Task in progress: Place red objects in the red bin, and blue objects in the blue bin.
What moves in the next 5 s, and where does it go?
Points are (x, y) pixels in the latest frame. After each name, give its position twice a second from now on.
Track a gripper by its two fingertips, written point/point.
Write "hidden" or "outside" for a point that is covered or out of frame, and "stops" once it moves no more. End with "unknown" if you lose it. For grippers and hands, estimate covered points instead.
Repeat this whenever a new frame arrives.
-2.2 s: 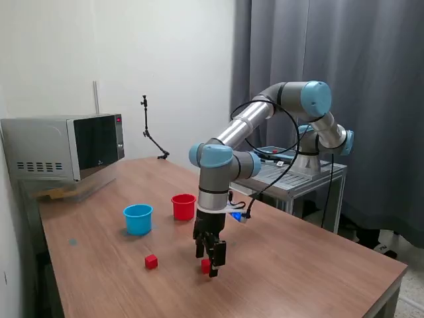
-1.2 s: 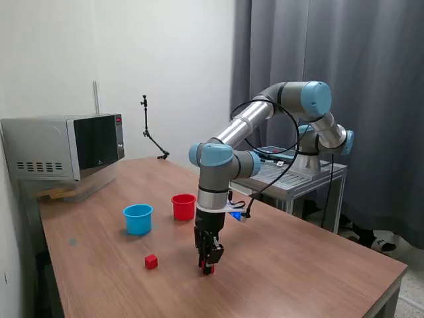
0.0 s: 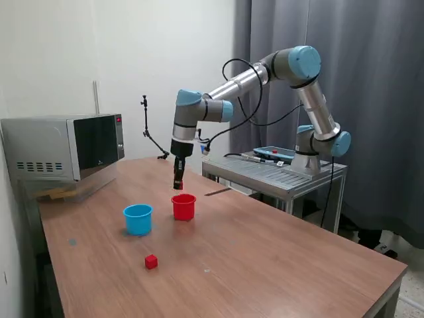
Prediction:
red cube: (179, 185) (186, 180) (192, 182) (195, 188) (194, 191) (190, 190) (187, 190) hidden hidden hidden hidden
gripper: (177, 187)/(177, 187) (185, 177)/(185, 177) (190, 184)/(190, 184) (194, 192)/(194, 192) (192, 192)/(192, 192) (187, 191)/(187, 191) (185, 192)/(185, 192) (184, 192)/(184, 192) (186, 185)/(184, 194) (192, 198)/(197, 210) (192, 213)/(207, 224)

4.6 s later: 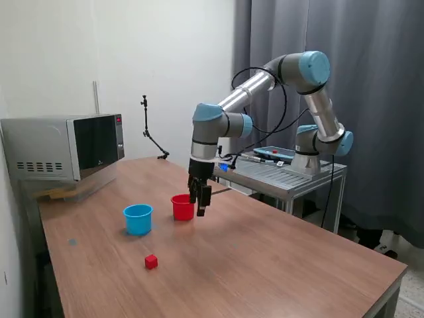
gripper: (193, 203)/(201, 215) (189, 213)/(205, 223) (167, 214)/(179, 225) (166, 219)/(178, 227) (167, 233)/(189, 239) (163, 240)/(184, 247) (154, 243)/(174, 252) (151, 253)/(171, 263) (148, 251)/(166, 263) stops

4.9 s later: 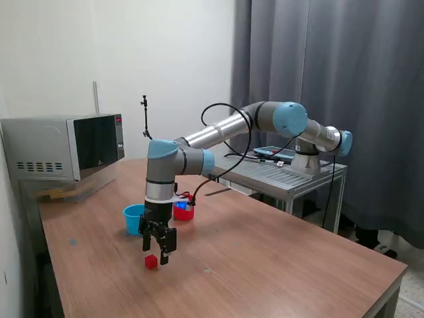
red cube: (151, 262) (151, 262) (151, 262) (151, 262) (151, 254) (151, 247) (153, 234) (169, 202) (185, 181) (195, 182) (197, 187)
gripper: (147, 250)/(164, 263) (148, 252)/(165, 264) (145, 250)/(162, 263) (148, 254)/(166, 266) (155, 264)/(155, 264) (154, 262)/(154, 262) (155, 231)/(155, 231) (172, 202)/(172, 202) (186, 177)/(186, 177) (198, 183)/(198, 183) (198, 187)/(198, 187)

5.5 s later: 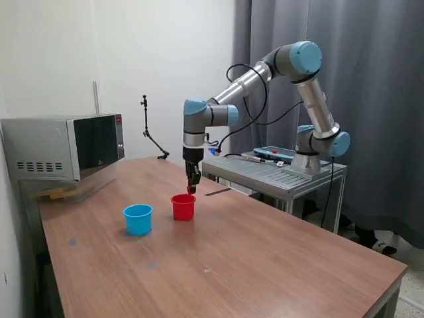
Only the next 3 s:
gripper: (192, 190)/(192, 190) (188, 188)/(188, 188) (186, 183)/(190, 190) (186, 179)/(193, 189) (214, 148)/(229, 152) (246, 115)/(266, 114) (263, 116)/(283, 115)

